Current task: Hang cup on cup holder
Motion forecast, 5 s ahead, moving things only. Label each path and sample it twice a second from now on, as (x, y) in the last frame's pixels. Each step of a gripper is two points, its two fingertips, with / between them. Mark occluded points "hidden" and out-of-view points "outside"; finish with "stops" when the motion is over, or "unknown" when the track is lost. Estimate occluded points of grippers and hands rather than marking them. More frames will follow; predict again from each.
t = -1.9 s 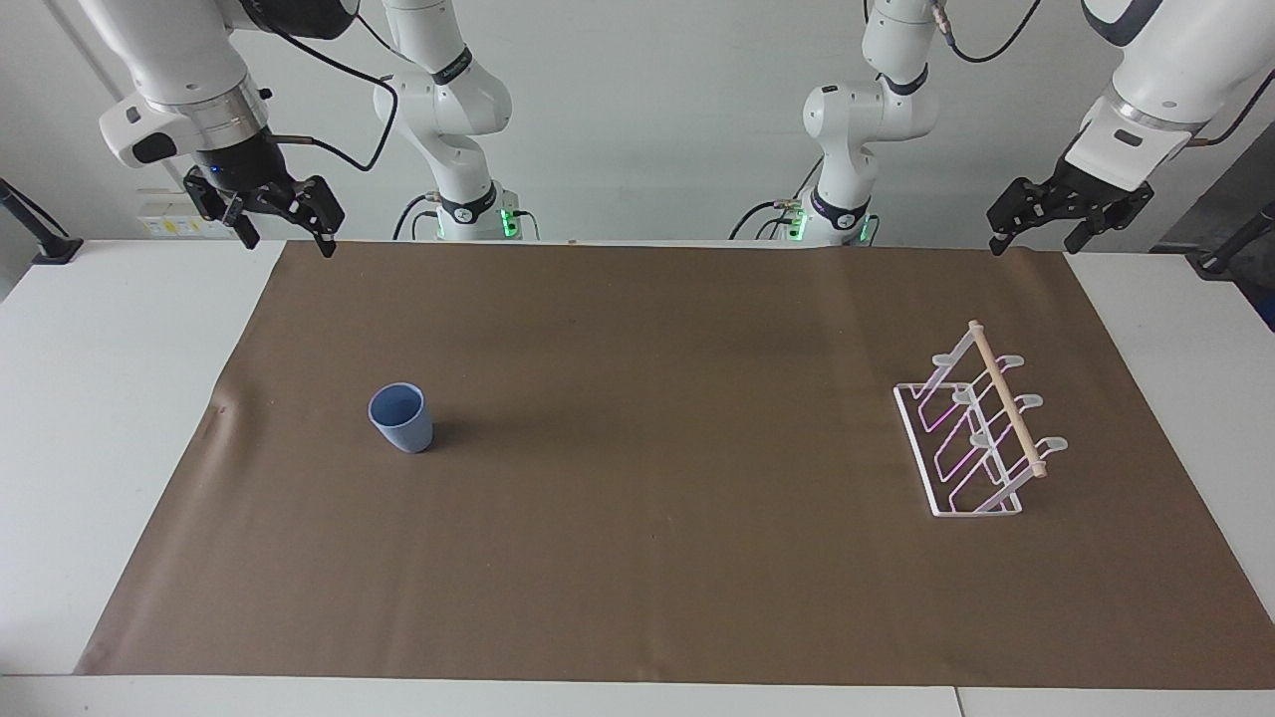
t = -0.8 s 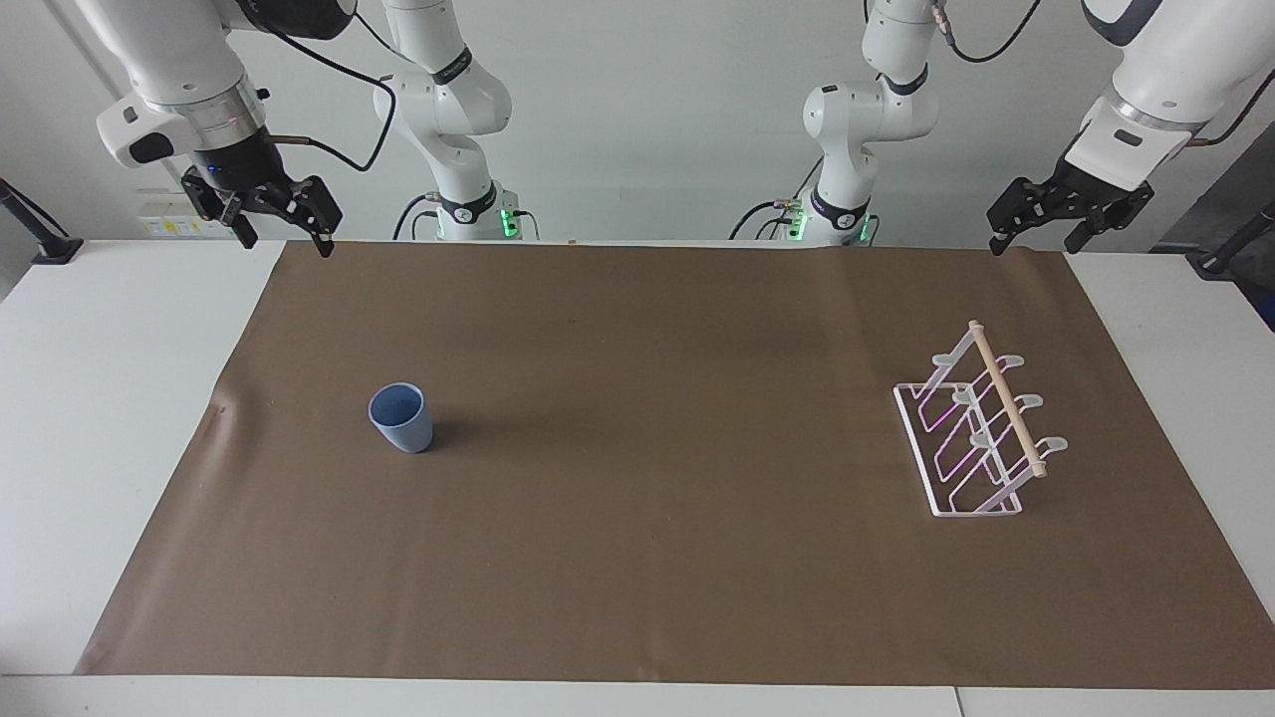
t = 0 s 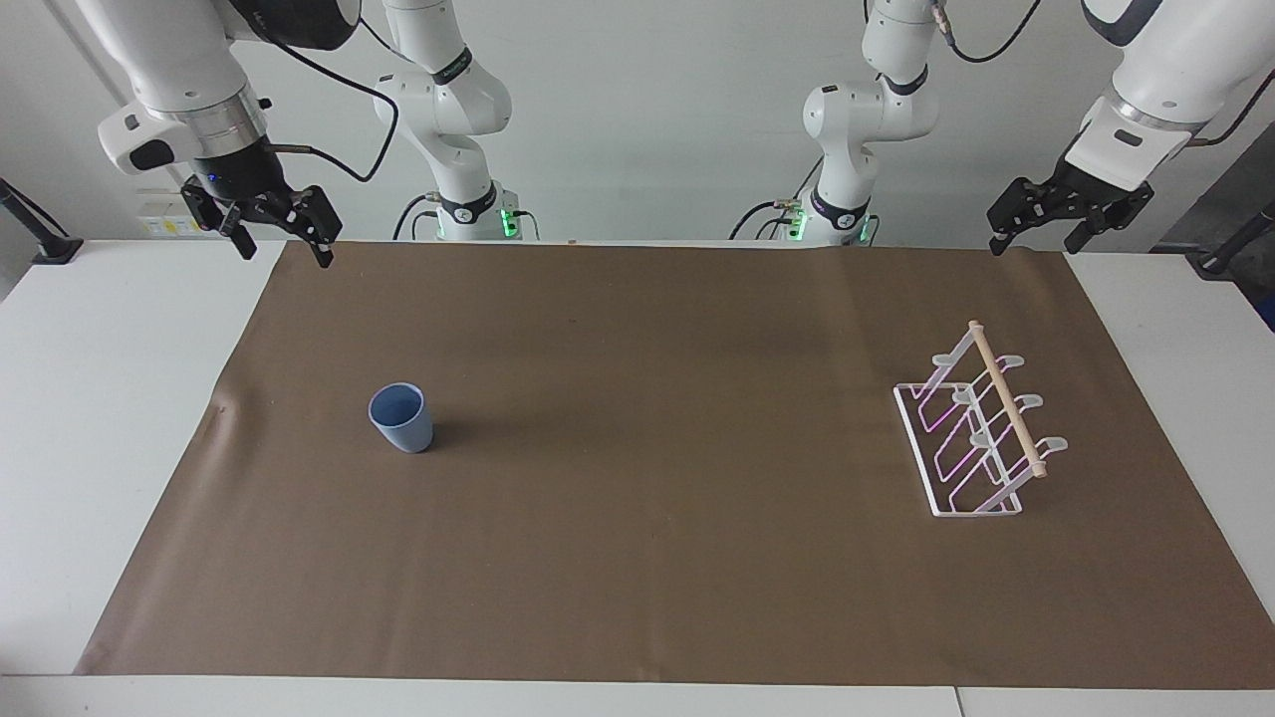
blue cup: (400, 416) (400, 416) (400, 416) (400, 416) (400, 416) (401, 417) (413, 411) (449, 386) (507, 351) (560, 310) (590, 286)
robot's left gripper: (1001, 248)/(1072, 246) (1001, 248)/(1072, 246) (1002, 244)/(1074, 242) (993, 237)/(1067, 236) (982, 229)/(1055, 229) (982, 230)/(1054, 230) (989, 231)/(1062, 230) (990, 231)/(1063, 231) (992, 234)/(1065, 233) (987, 234)/(1060, 234) (973, 229)/(1041, 227)
robot's right gripper: (253, 255)/(324, 262) (269, 317)/(338, 323) (303, 387)/(369, 385) (334, 416)/(395, 409) (338, 418)/(398, 411) (366, 421)/(389, 418) (373, 418)/(375, 418) (404, 398)/(407, 397) (473, 362)/(475, 361) (535, 323)/(536, 322) (558, 305)/(559, 304)

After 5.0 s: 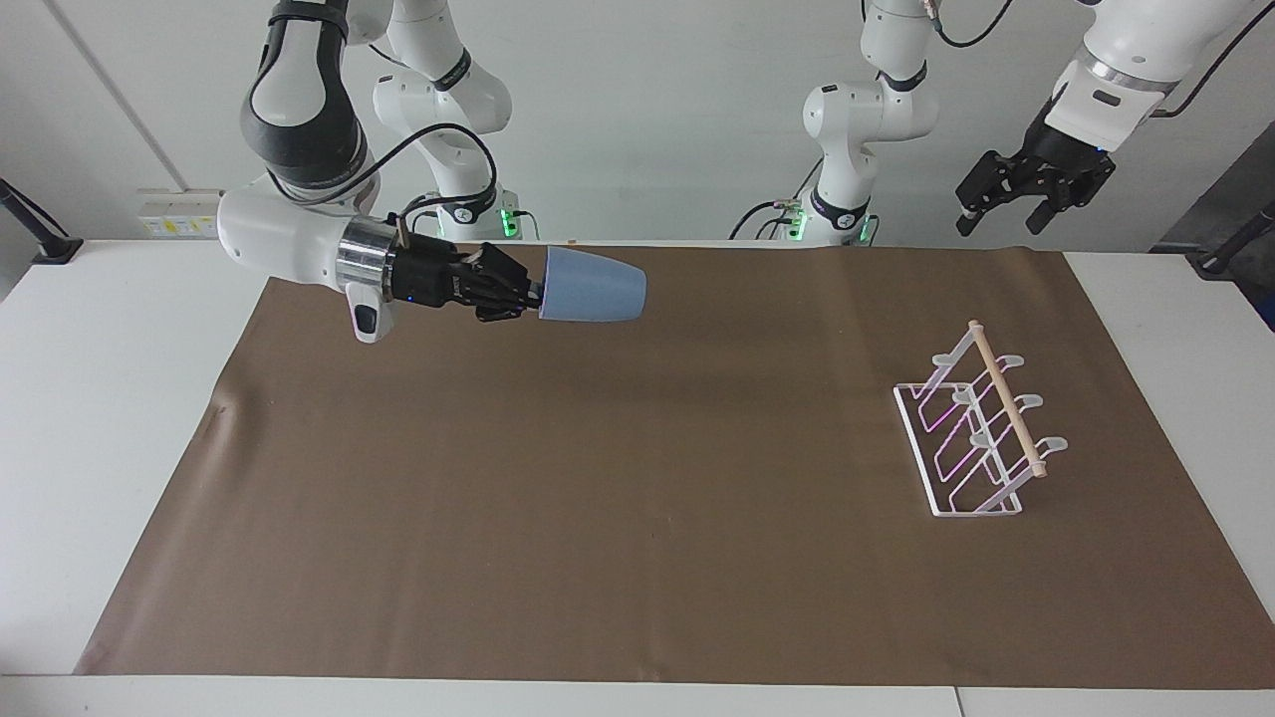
blue cup: (592, 285) (670, 281) (696, 271) (710, 265) (715, 264) (715, 265) (715, 265) (715, 265) (719, 268) (747, 286) (805, 316)
robot's left gripper: (968, 230)/(1033, 227) (890, 232)/(925, 215) (823, 245)/(825, 208) (804, 249)/(778, 200) (779, 279)/(749, 222) (741, 299)/(716, 241) (732, 298)/(709, 242) (729, 298)/(710, 252) (734, 301)/(715, 258) (756, 315)/(739, 275) (820, 345)/(811, 309)
robot's right gripper: (563, 304)/(564, 302) (639, 300)/(640, 298) (666, 290)/(667, 288) (683, 282)/(684, 280) (683, 284)/(684, 282) (683, 284)/(684, 282) (682, 283)/(683, 281) (682, 283)/(682, 281) (677, 289)/(682, 277) (650, 306)/(663, 282) (573, 339)/(603, 307)

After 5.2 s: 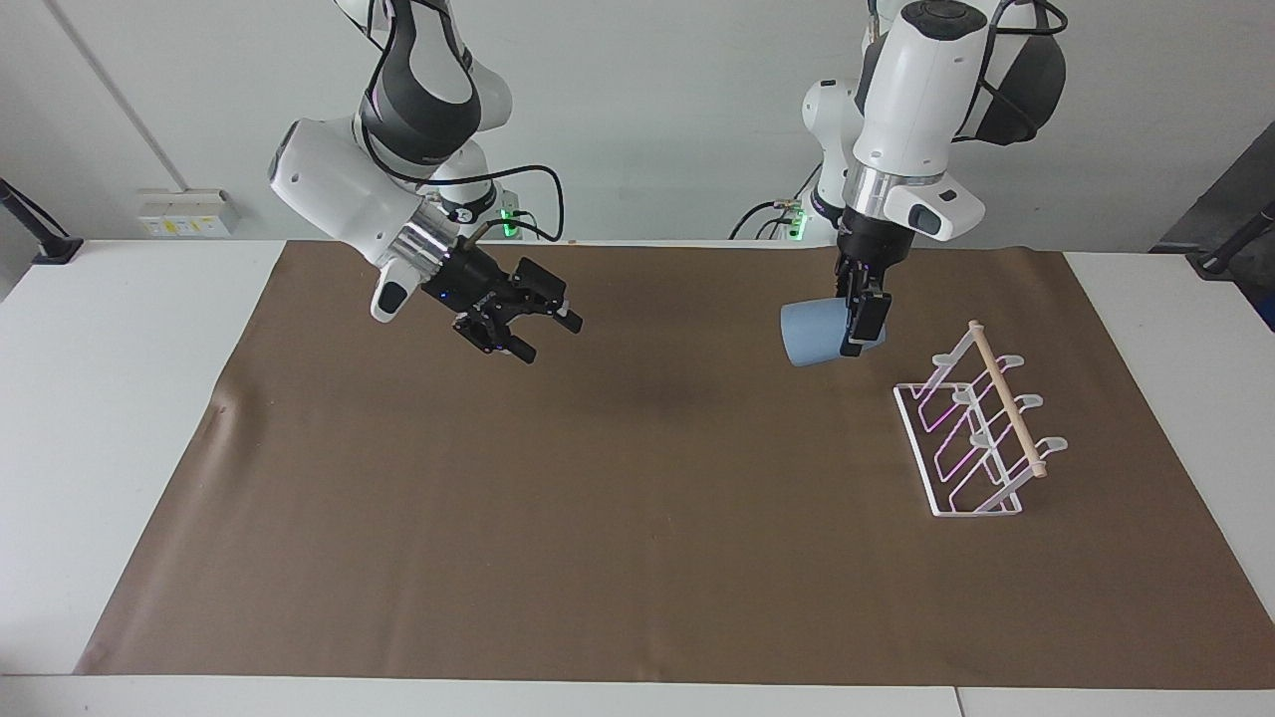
blue cup: (831, 329) (936, 360) (992, 399) (1015, 424) (1003, 433) (984, 438) (980, 438) (980, 438) (964, 453) stops
robot's left gripper: (852, 353)/(844, 318) (963, 380)/(951, 346) (1016, 418)/(1010, 381) (1039, 445)/(1039, 406) (1021, 453)/(1027, 414) (1000, 459)/(1008, 420) (994, 459)/(1003, 420) (994, 459)/(1003, 420) (994, 459)/(1003, 420) (992, 460)/(1003, 417) (964, 451)/(984, 405)
robot's right gripper: (534, 357)/(577, 329) (461, 366)/(524, 352) (384, 324)/(455, 318) (309, 280)/(381, 280) (276, 244)/(345, 253) (277, 243)/(343, 254) (276, 247)/(344, 256) (276, 248)/(344, 258) (271, 248)/(339, 258) (253, 257)/(320, 268) (261, 258)/(329, 267)

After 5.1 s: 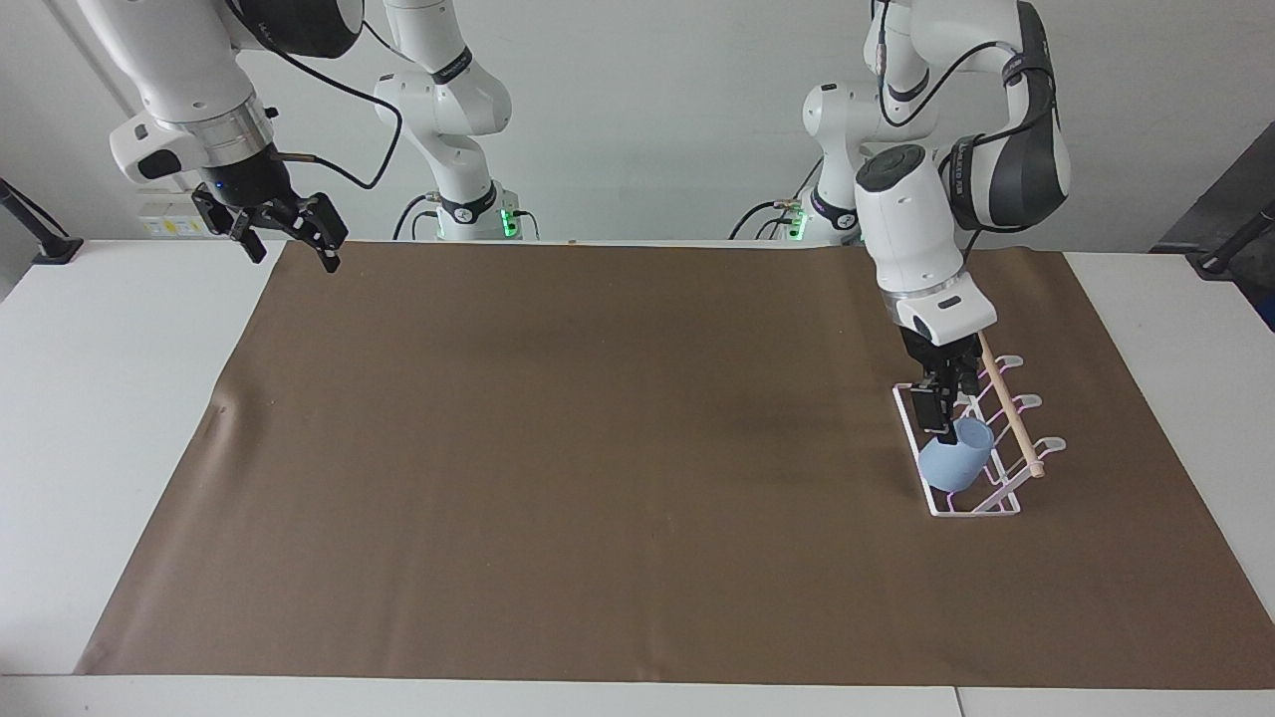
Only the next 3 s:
robot's left gripper: (953, 440)/(975, 395) (940, 351)/(987, 320) (970, 277)/(1042, 273) (974, 252)/(1049, 256) (988, 249)/(1062, 254) (998, 245)/(1071, 248) (1008, 242)/(1080, 245)

